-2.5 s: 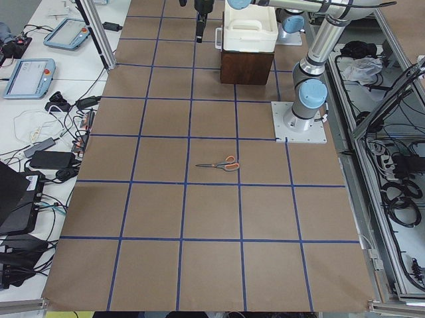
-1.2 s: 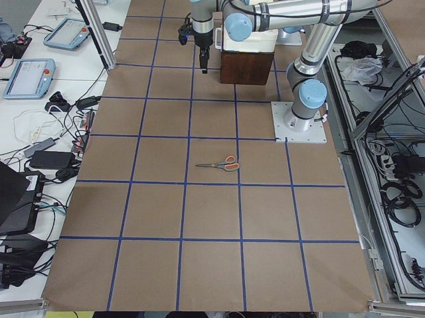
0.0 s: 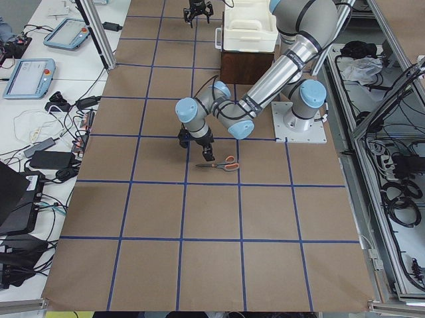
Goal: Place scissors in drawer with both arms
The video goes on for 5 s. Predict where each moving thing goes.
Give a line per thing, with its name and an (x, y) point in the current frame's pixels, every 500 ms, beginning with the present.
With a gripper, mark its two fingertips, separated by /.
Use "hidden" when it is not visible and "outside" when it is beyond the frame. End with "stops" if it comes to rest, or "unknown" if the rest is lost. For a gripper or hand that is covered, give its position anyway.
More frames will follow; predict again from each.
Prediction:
robot's left gripper: (213, 160)/(212, 143) (210, 170)/(207, 154) (219, 170)/(215, 154) (221, 172)/(218, 156) (220, 172)/(218, 157) (219, 168)/(218, 162) (217, 169)/(216, 162) stops
robot's right gripper: (194, 28)/(209, 23) (197, 37)/(212, 32) (202, 39)/(216, 34) (203, 41)/(218, 35) (203, 42)/(218, 36) (205, 43)/(219, 37) (205, 45)/(219, 38) (205, 45)/(219, 39) (205, 46)/(219, 40) (205, 47)/(219, 41) (202, 48)/(216, 42)

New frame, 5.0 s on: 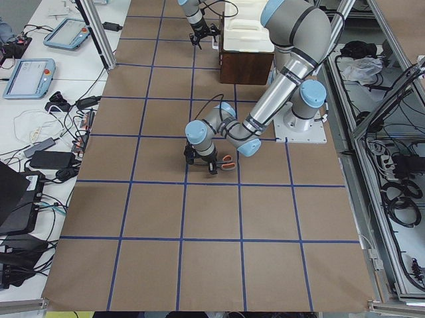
orange-handled scissors: (218, 164) (218, 164) (218, 163) (218, 163) (214, 161) (211, 149) (209, 113) (207, 77) (207, 48) (211, 45) (212, 46)
wooden drawer with white handle: (233, 42) (228, 42) (223, 42) (219, 42) (216, 42) (213, 42) (211, 42) (209, 42) (207, 42) stops
robot's left gripper: (216, 169)/(215, 160) (214, 167)/(213, 159) (213, 168)/(212, 158) (213, 165)/(212, 160) (210, 165)/(210, 160) (203, 157)/(203, 152) (191, 116)/(191, 111) (195, 69)/(194, 65) (200, 50)/(200, 46) (205, 48)/(205, 44) (205, 48)/(205, 44)
robot's right gripper: (203, 48)/(216, 42) (197, 47)/(211, 42) (192, 46)/(206, 41) (187, 46)/(202, 40) (185, 45)/(199, 40) (182, 45)/(196, 40) (179, 46)/(193, 41) (177, 46)/(191, 41) (175, 46)/(189, 41) (174, 45)/(188, 40) (174, 41)/(188, 36)

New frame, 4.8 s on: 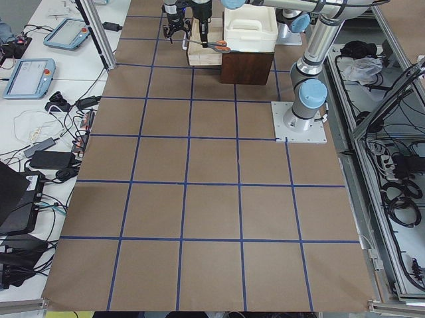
orange-handled scissors: (212, 45) (211, 49) (210, 52) (208, 51) (204, 47) (199, 42) (201, 38) (207, 35) (207, 37) (207, 40) (208, 42)
robot's left gripper: (205, 48)/(205, 44) (205, 48)/(205, 44) (203, 50)/(205, 46) (199, 52)/(204, 50) (198, 49)/(204, 48) (193, 40)/(199, 40) (198, 29)/(202, 29) (205, 30)/(210, 30) (205, 30)/(210, 30) (200, 27)/(215, 27) (192, 24)/(209, 23)
robot's right gripper: (174, 43)/(188, 39) (175, 31)/(189, 27) (173, 11)/(184, 4) (177, 1)/outside outside outside outside stops

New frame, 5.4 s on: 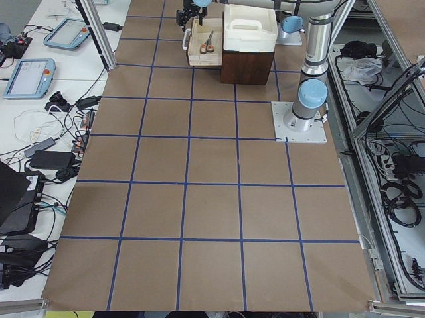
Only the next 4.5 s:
robot's left gripper: (185, 31)/(200, 26) (191, 36)/(201, 26) (202, 43)/(207, 33) (200, 44)/(202, 31) (209, 42)/(209, 29) (212, 41)/(212, 28) stops

